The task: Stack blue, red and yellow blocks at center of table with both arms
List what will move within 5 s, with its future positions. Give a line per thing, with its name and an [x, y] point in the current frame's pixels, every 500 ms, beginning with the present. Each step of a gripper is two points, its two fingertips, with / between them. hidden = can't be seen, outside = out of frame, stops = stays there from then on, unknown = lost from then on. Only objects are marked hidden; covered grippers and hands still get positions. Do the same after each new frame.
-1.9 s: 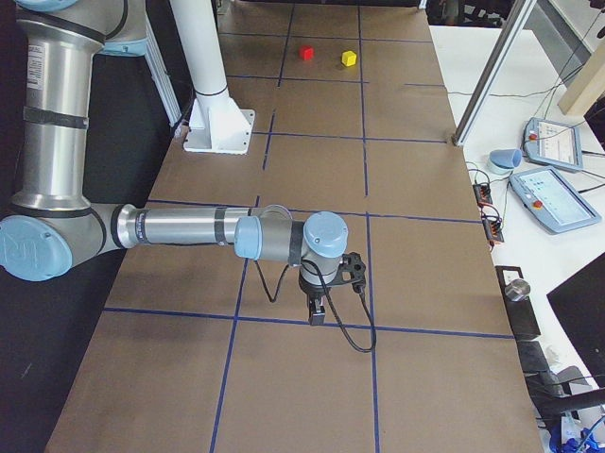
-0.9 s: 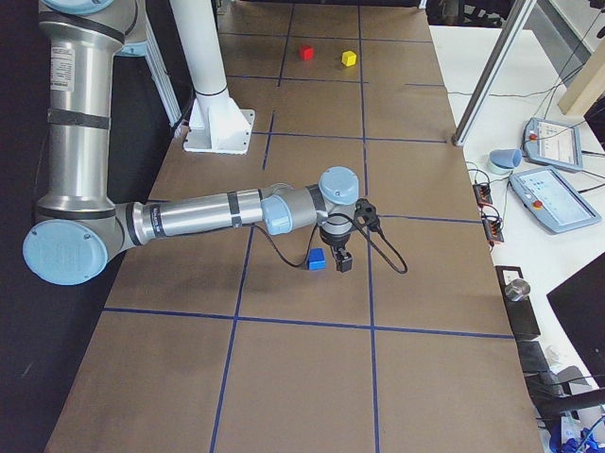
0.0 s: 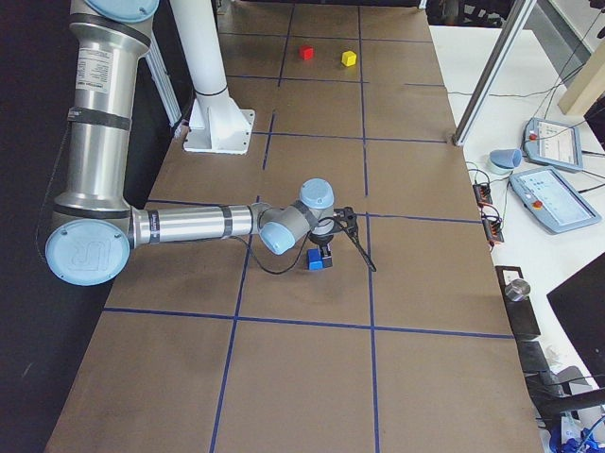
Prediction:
blue block: [317, 259] [317, 259] [319, 255] [329, 221] [337, 172] [327, 131] [325, 129] [324, 131] hidden hidden hidden
robot's left gripper: outside/[323, 5] outside/[323, 5] outside/[323, 6] outside/[323, 5] outside/[324, 5] outside/[324, 5] outside/[324, 6] outside/[324, 5] outside/[324, 5] outside/[330, 4] outside/[336, 3]
robot's right gripper: [320, 240]/[326, 265] [313, 249]/[319, 273] [313, 253]/[317, 270] [327, 221]/[330, 234] [335, 162]/[336, 172] [327, 127]/[325, 136] [323, 129]/[322, 137] [325, 122]/[323, 136] [346, 117]/[347, 133] [367, 160]/[376, 179] [346, 234]/[361, 259]

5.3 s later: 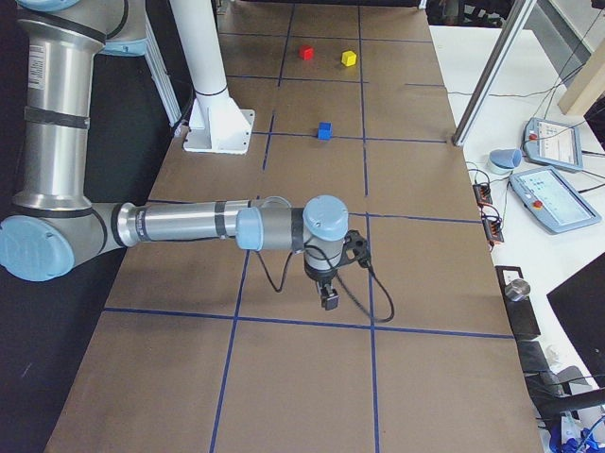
red block: [306, 53] [306, 53] [306, 53] [306, 53] [306, 53] [306, 53] [307, 53] [311, 54] [316, 66] [321, 87] [327, 109]
robot's left gripper: outside/[338, 2] [341, 11]/[333, 17] [328, 31]/[317, 37] [317, 40]/[305, 45] [312, 46]/[300, 50] [314, 51]/[302, 56] [310, 56]/[302, 59] [311, 57]/[306, 60] [322, 66]/[319, 70] [321, 89]/[320, 95] [329, 111]/[329, 119]
robot's right gripper: [314, 272]/[327, 302] [295, 288]/[304, 321] stops

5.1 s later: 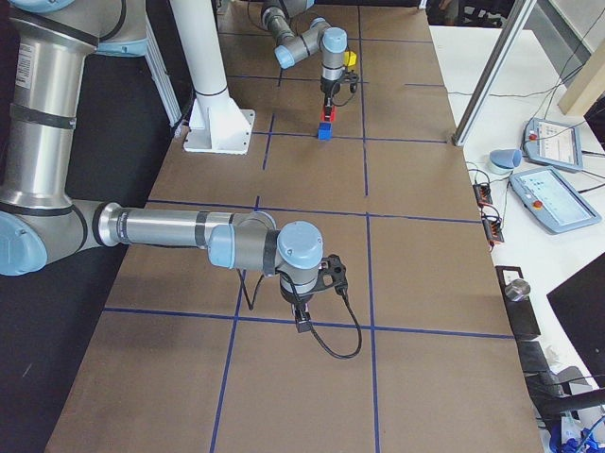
robot's left gripper: [329, 113]/[329, 121] [325, 120]/[324, 128] [324, 121]/[323, 129] [326, 121]/[324, 129] [326, 121]/[325, 129] [327, 121]/[325, 129] [334, 112]/[331, 124] [347, 86]/[343, 97] [360, 55]/[351, 64] [360, 46]/[347, 53] [356, 51]/[343, 57]

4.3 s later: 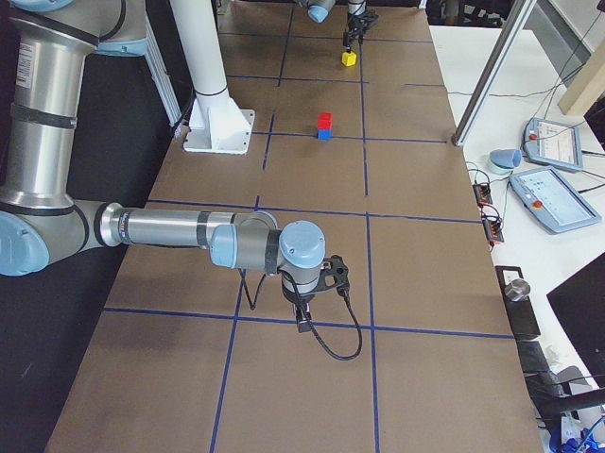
yellow block: [349, 59] [349, 59] [349, 59] [348, 60] [348, 60] [351, 60] [345, 74] [338, 90] [331, 105] [328, 109] [327, 110]
robot's left gripper: [361, 46]/[350, 55] [358, 48]/[345, 55] [354, 53]/[341, 59] [351, 59]/[339, 64] [351, 63]/[344, 66] [355, 61]/[351, 66] [345, 81]/[346, 87] [333, 98]/[333, 105] [331, 107]/[332, 115] stops

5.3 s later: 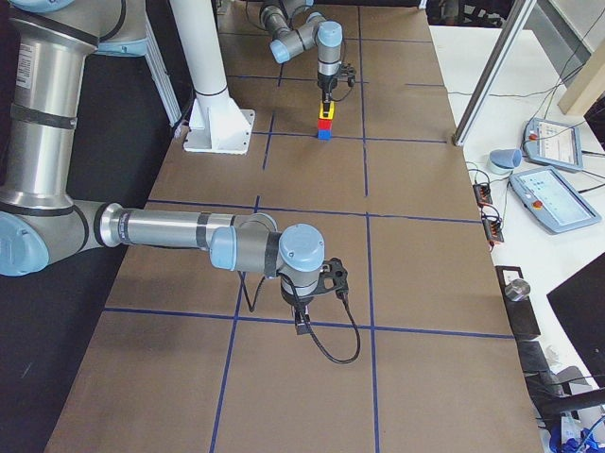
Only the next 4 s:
robot's left gripper: [328, 110]/[328, 118] [328, 103]/[328, 115] [336, 80]/[336, 91] [358, 41]/[354, 51] [359, 6]/[353, 14] outside/[335, 5] outside/[329, 4] stops

